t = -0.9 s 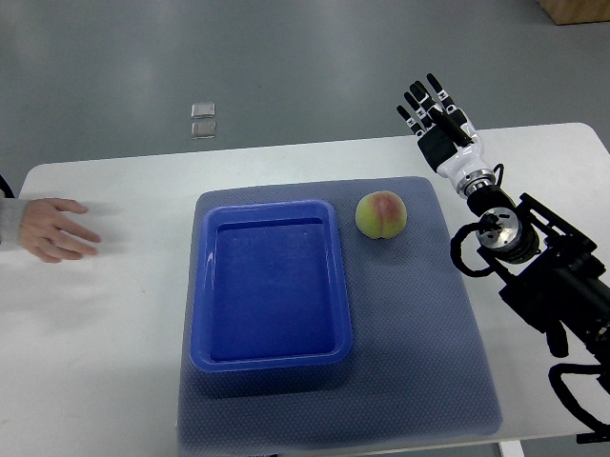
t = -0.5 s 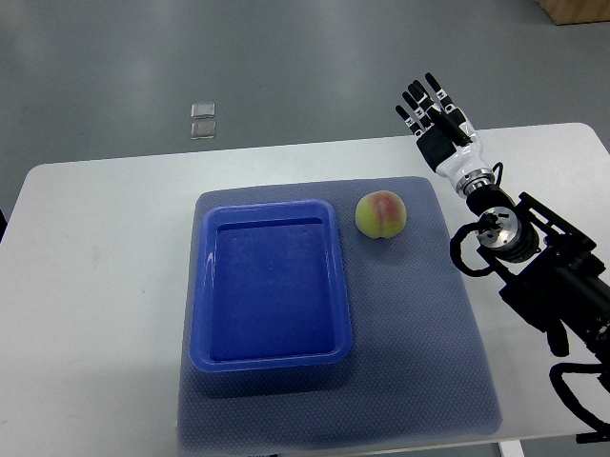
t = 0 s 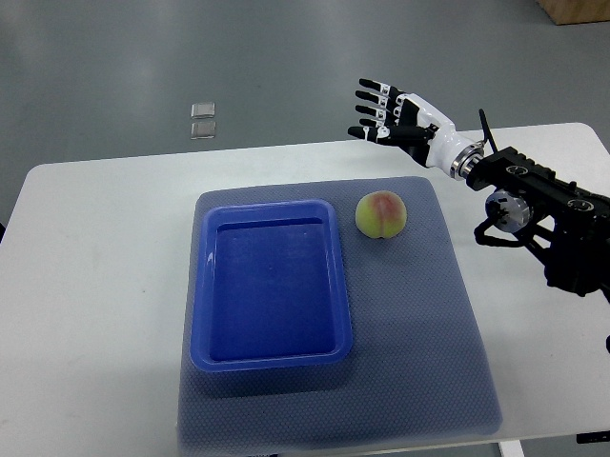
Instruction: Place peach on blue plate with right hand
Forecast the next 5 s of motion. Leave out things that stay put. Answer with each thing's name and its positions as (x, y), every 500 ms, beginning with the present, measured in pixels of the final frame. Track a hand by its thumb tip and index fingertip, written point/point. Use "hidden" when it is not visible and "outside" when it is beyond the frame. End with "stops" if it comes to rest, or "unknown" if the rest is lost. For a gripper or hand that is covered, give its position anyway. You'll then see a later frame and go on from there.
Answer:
yellow-red peach: (381, 214) (381, 214) (381, 214) (381, 214) (381, 214) (377, 163) (396, 91) (282, 137) (235, 238) (264, 258) (264, 266)
right robot hand: (350, 131)/(359, 110) (416, 191)/(370, 142) (405, 209)/(361, 163) (394, 228)/(353, 184) (386, 242)/(350, 203) (381, 191)/(349, 156) (405, 127)/(355, 86) (291, 172)/(244, 132) (244, 266)/(203, 235) (273, 284)/(235, 253) (257, 230)/(221, 183)

